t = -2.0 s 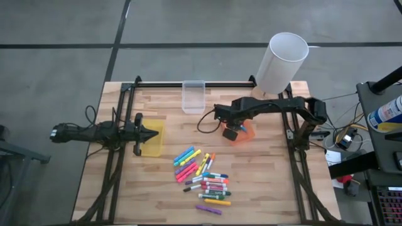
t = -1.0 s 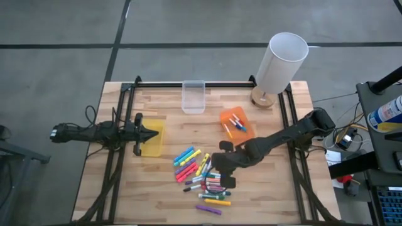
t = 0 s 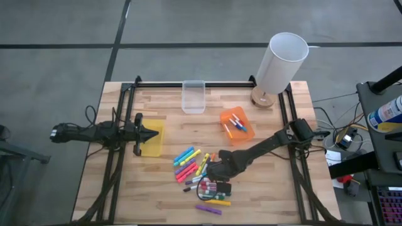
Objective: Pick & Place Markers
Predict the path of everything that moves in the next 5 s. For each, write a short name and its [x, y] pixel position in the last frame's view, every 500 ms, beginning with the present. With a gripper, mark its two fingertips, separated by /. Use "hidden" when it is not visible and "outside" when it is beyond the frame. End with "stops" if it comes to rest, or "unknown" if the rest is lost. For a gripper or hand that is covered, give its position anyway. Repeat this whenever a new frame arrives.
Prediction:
robot's right gripper: [219, 176]/[219, 173] [220, 173]/[220, 171] [218, 169]/[218, 168] [220, 157]/[220, 156] [226, 129]/[226, 128] [234, 120]/[235, 119] [237, 124]/[238, 123] [234, 125]/[237, 122] [233, 129]/[235, 125] [220, 150]/[221, 144] [215, 170]/[215, 166]

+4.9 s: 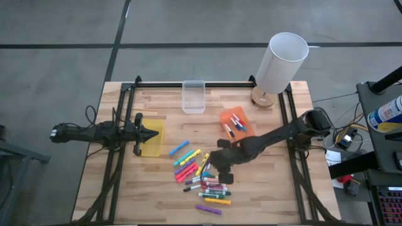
magenta dry-erase marker: [214, 188] [214, 188] [214, 193] stops
robot's right gripper: [215, 168]/[215, 163] [215, 176]/[215, 172] [215, 178]/[215, 175] [216, 175]/[216, 173] [218, 163]/[218, 161] [222, 139]/[222, 137] [232, 124]/[233, 122] [237, 124]/[238, 123] [235, 126]/[236, 125] [237, 126]/[237, 125] [232, 124]/[234, 120]

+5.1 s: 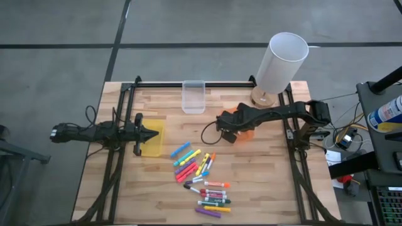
robot's right gripper: [231, 124]/[233, 120] [216, 149]/[215, 144] [208, 163]/[206, 159] [211, 164]/[209, 161] [213, 162]/[212, 159] [215, 160]/[214, 159] [215, 145]/[214, 144] [232, 121]/[232, 120] [237, 122]/[238, 121] [237, 125]/[238, 123] [235, 124]/[237, 120]

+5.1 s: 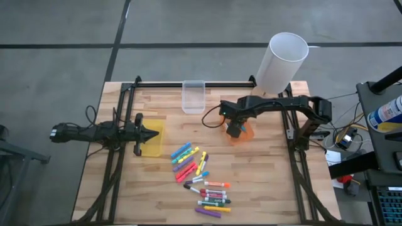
robot's right gripper: [234, 124]/[235, 119] [221, 146]/[219, 142] [206, 158]/[205, 154] [206, 162]/[204, 157] [207, 164]/[204, 160] [207, 164]/[204, 160] [209, 166]/[207, 163] [209, 160]/[209, 159] [215, 137]/[215, 136] [228, 123]/[228, 122] [239, 123]/[239, 122]

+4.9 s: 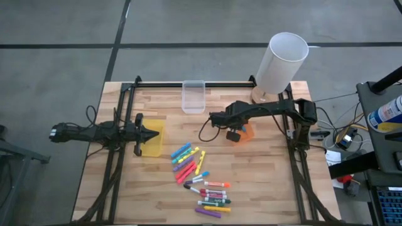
robot's left gripper: [158, 134]/[158, 134] [158, 134]/[158, 134] [158, 134]/[158, 134] [158, 134]/[158, 134] [158, 134]/[158, 134] [158, 134]/[158, 134] [158, 134]/[158, 134] [158, 134]/[158, 134] [159, 134]/[159, 134] [158, 132]/[158, 132] [150, 119]/[150, 119]
robot's right gripper: [237, 123]/[238, 122] [239, 125]/[239, 124] [237, 123]/[238, 120] [230, 123]/[231, 119] [209, 162]/[208, 159] [203, 173]/[202, 170] [206, 171]/[204, 167] [209, 168]/[208, 163] [230, 166]/[230, 166] [241, 158]/[241, 158] [239, 153]/[239, 153]

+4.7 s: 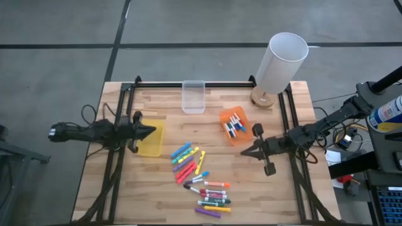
robot's left gripper: [156, 128]/[156, 128] [160, 119]/[159, 121] [196, 138]/[197, 144] [208, 157]/[210, 163] [210, 169]/[211, 176] [207, 169]/[209, 175] [207, 171]/[208, 172] [213, 167]/[213, 168] [223, 143]/[223, 144] [236, 122]/[236, 123] [240, 116]/[240, 117]

